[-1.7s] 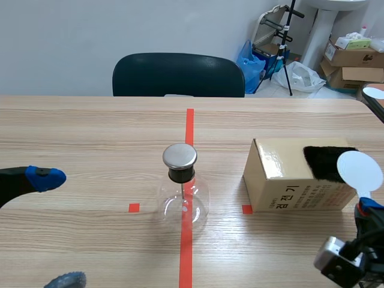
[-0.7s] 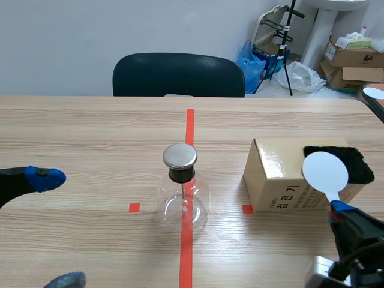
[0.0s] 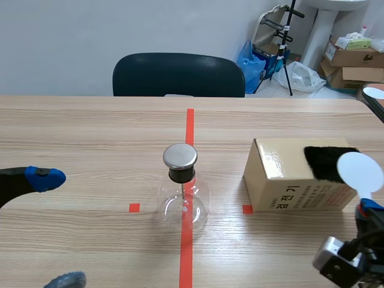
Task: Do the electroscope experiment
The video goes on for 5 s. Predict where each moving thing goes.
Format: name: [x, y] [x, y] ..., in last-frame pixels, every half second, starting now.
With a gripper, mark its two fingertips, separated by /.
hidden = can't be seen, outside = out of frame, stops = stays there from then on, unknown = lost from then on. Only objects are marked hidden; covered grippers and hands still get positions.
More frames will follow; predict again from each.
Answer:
white round plastic paddle: [361, 175] [352, 174] [342, 168] [331, 140] [305, 131] [277, 121] [249, 136] stops
robot's left gripper: [64, 183]/[78, 272] [64, 183]/[78, 272] [64, 183]/[78, 272] [64, 183]/[78, 272] [64, 183]/[78, 272] [87, 204]/[105, 255] [152, 228]/[152, 228] [146, 216]/[146, 216] [148, 213]/[148, 213] stops
robot's right gripper: [365, 210]/[366, 209] [347, 209]/[347, 208] [351, 206]/[352, 206] [348, 170]/[348, 169] [312, 162]/[313, 161] [284, 151]/[284, 150] [255, 165]/[256, 165] [252, 168]/[252, 167] stops

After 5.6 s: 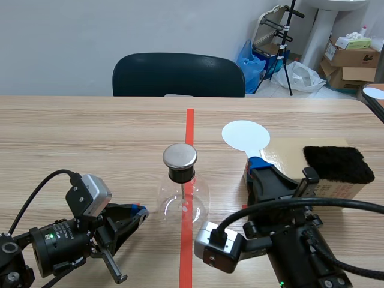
white round plastic paddle: [247, 139] [247, 139] [247, 139] [247, 139] [240, 140] [211, 147] [183, 157] [189, 155] [209, 149] [230, 142] [255, 139]
robot's right gripper: [253, 168]/[254, 168] [253, 168]/[254, 168] [253, 168]/[254, 168] [253, 168]/[254, 168] [253, 168]/[254, 168] [222, 177]/[223, 177] [200, 189]/[200, 188] [199, 190]/[199, 189] [199, 190]/[199, 189] [227, 176]/[227, 175] [266, 166]/[266, 166]

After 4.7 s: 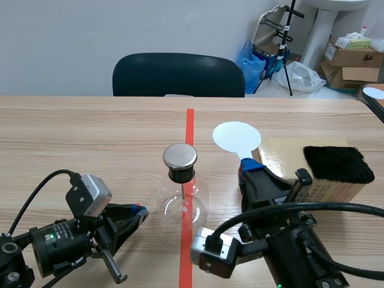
white round plastic paddle: [238, 140] [266, 138] [269, 137] [235, 141] [208, 150] [181, 158] [187, 155] [223, 144] [270, 137] [276, 136] [279, 136]
robot's right gripper: [246, 170]/[247, 169] [273, 166]/[274, 165] [277, 166]/[277, 165] [235, 173]/[235, 172] [200, 189]/[200, 188] [200, 189]/[200, 189] [200, 189]/[200, 189] [238, 172]/[238, 171] [276, 166]/[276, 165] [281, 165]/[281, 165] [281, 165]/[281, 165]

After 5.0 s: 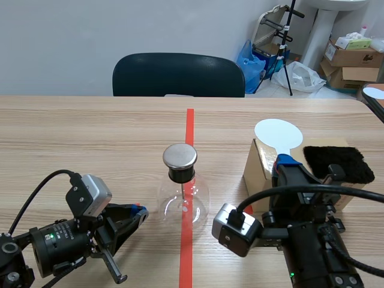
white round plastic paddle: [279, 136] [279, 136] [279, 136] [279, 136] [279, 136] [274, 136] [263, 137] [251, 137] [199, 150] [182, 158] [182, 158]
robot's right gripper: [281, 165]/[281, 165] [281, 165]/[281, 165] [281, 165]/[281, 165] [281, 165]/[281, 165] [281, 165]/[281, 165] [281, 165]/[281, 165] [281, 165]/[281, 165] [258, 167]/[258, 166] [214, 181]/[214, 180] [200, 189]/[201, 188] [200, 189]/[201, 188]

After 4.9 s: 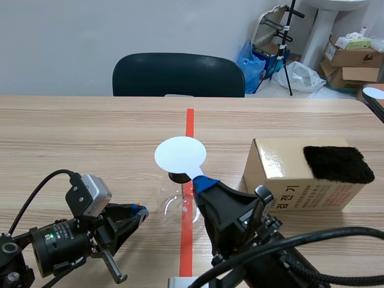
white round plastic paddle: [182, 158] [182, 158] [182, 158] [182, 158] [182, 158] [182, 158] [182, 158] [182, 158] [192, 153] [234, 142] [267, 137]
robot's right gripper: [200, 189]/[201, 188] [200, 189]/[201, 188] [200, 189]/[201, 188] [200, 189]/[201, 188] [200, 189]/[201, 188] [200, 189]/[201, 188] [200, 189]/[201, 188] [200, 189]/[201, 188] [203, 187]/[203, 187] [242, 170]/[243, 170] [273, 166]/[274, 165]

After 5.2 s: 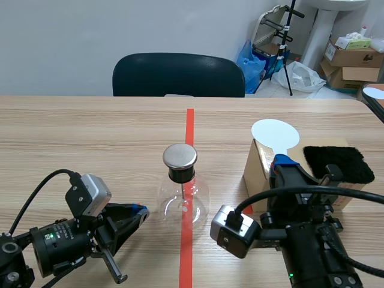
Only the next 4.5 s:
white round plastic paddle: [276, 137] [254, 137] [204, 150] [191, 153] [188, 155] [211, 147] [253, 138] [260, 138] [226, 147] [192, 155]
robot's right gripper: [278, 165]/[278, 165] [259, 167]/[259, 166] [216, 180]/[216, 179] [203, 187]/[203, 187] [203, 187]/[203, 187] [224, 177]/[224, 176] [262, 167]/[262, 166] [270, 166]/[270, 165] [236, 172]/[237, 171] [201, 188]/[201, 188]

